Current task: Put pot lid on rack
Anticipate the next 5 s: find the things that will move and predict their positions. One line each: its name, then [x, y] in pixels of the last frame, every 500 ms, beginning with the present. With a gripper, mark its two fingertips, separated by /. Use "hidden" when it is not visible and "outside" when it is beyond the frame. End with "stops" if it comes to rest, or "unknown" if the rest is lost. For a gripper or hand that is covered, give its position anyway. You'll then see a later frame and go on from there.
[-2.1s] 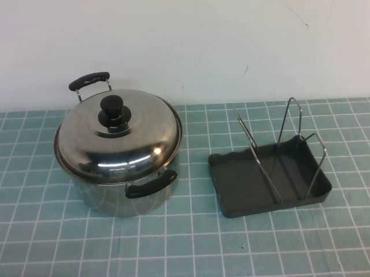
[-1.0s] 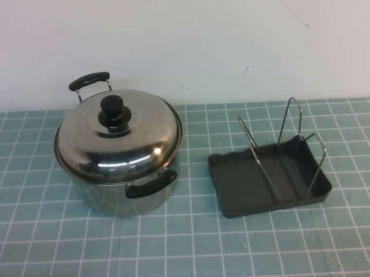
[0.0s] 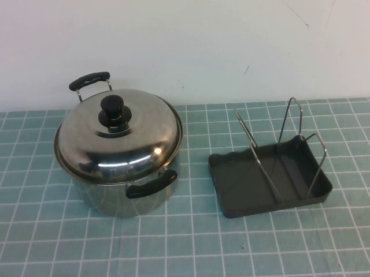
steel pot lid with black knob: [117, 134] [117, 134] [117, 134] [117, 134] [117, 134] [117, 134] [193, 107] [268, 79] [314, 70] [342, 74] [364, 69]
robot's left gripper: outside outside outside [71, 92]/[86, 93] [102, 82]/[134, 90] [120, 99]/[136, 104] outside/[147, 3] outside outside outside outside/[329, 21]

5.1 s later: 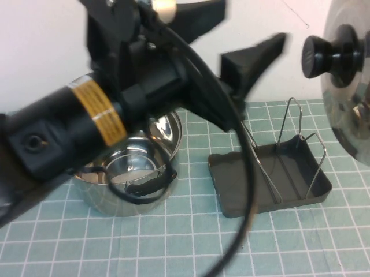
steel pot lid with black knob: [368, 68] [304, 66] [295, 88] [286, 111] [279, 130] stops
robot's left gripper: outside/[288, 23] [117, 77]/[118, 77] [77, 100]/[78, 100] [78, 100]/[78, 100] [41, 107]/[42, 107] outside outside [57, 238]/[57, 238] [57, 238]/[57, 239] [59, 239]/[60, 239] [43, 253]/[43, 253]
robot's right gripper: outside [323, 52]/[323, 52] [283, 107]/[284, 107] [276, 131]/[279, 127] [277, 98]/[288, 83] [309, 87]/[316, 70] outside outside outside outside outside

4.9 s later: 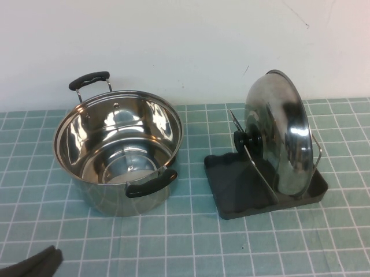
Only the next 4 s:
robot's left gripper: [59, 256]/[59, 256] outside outside stops

